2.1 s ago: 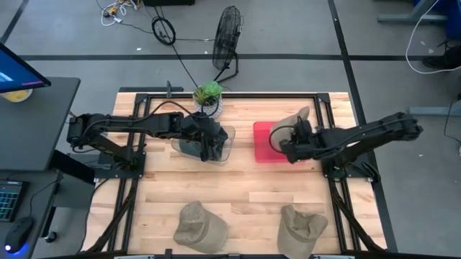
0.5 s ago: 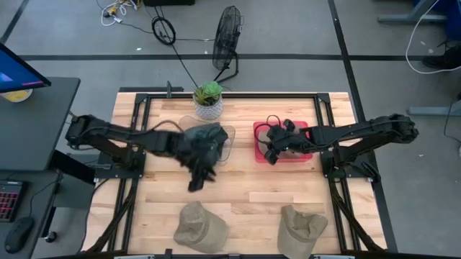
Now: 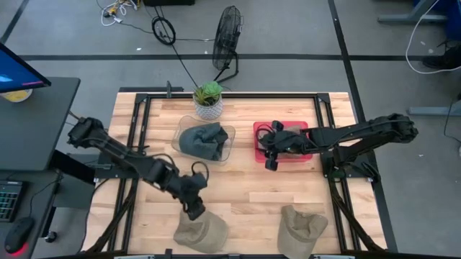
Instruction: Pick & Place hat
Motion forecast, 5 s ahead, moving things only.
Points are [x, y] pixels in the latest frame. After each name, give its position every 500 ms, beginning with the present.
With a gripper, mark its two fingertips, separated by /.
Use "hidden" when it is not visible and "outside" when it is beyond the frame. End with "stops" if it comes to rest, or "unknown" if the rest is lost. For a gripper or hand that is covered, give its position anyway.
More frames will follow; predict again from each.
khaki baseball cap: [200, 228] [200, 228] [200, 229] [204, 219] [211, 199] [218, 180] [230, 171] [237, 164] [239, 163] [239, 154] [244, 142]
robot's left gripper: [203, 203]/[205, 209] [200, 217]/[207, 223] [199, 221]/[206, 227] [205, 226]/[205, 227] [204, 214]/[204, 214] [216, 186]/[216, 187] [230, 170]/[230, 170] [240, 168]/[240, 168] [245, 164]/[245, 164] [245, 162]/[245, 163] [244, 149]/[242, 156]
robot's right gripper: [256, 149]/[257, 142] [249, 156]/[248, 145] [241, 162]/[238, 148] [239, 163]/[236, 149] [241, 169]/[236, 156] [247, 190]/[238, 178] [241, 174]/[237, 160] [243, 171]/[238, 158] [247, 170]/[244, 163] [246, 168]/[246, 167] [246, 161]/[246, 161]

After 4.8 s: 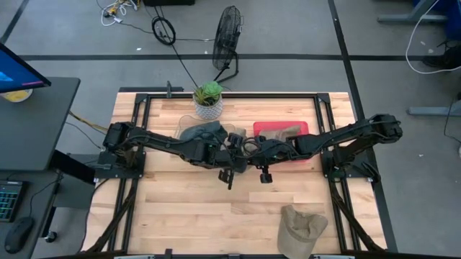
khaki baseball cap: [240, 150] [251, 130] [285, 135] [278, 140] stops
khaki baseball cap: [300, 232] [300, 232] [300, 232] [300, 232] [300, 232] [300, 232] [300, 232] [299, 232] [297, 229] [281, 181] [289, 144]
robot's left gripper: [244, 155]/[243, 159] [236, 136]/[237, 144] [230, 127]/[233, 135] [229, 120]/[232, 127] [227, 116]/[230, 123] [227, 116]/[230, 123] [232, 124]/[234, 131] [236, 137]/[236, 144] stops
robot's right gripper: [246, 164]/[246, 163] [257, 146]/[257, 145] [284, 140]/[284, 140] [275, 150]/[275, 149] [272, 156]/[276, 151] [283, 181]/[286, 173] [291, 219]/[297, 212] [291, 222]/[298, 216] [288, 216]/[290, 214] [280, 182]/[280, 181] [296, 133]/[296, 132]

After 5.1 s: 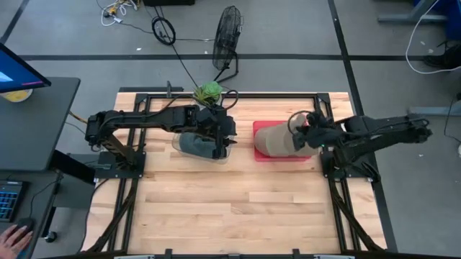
robot's left gripper: [237, 135]/[237, 142] [237, 133]/[237, 140] [236, 129]/[236, 136] [235, 130]/[236, 137] [235, 130]/[235, 137] [228, 126]/[229, 134] [204, 128]/[204, 136] [189, 135]/[189, 142] [181, 137]/[182, 144] [182, 142]/[183, 149] [183, 144]/[183, 150]
robot's right gripper: [297, 129]/[297, 129] [287, 129]/[288, 129] [286, 136]/[291, 131] [276, 141]/[279, 136] [277, 139]/[277, 139] [275, 131]/[275, 131] [287, 135]/[287, 135] [298, 136]/[298, 136] [294, 136]/[294, 136] [288, 144]/[288, 144] [288, 145]/[288, 144]

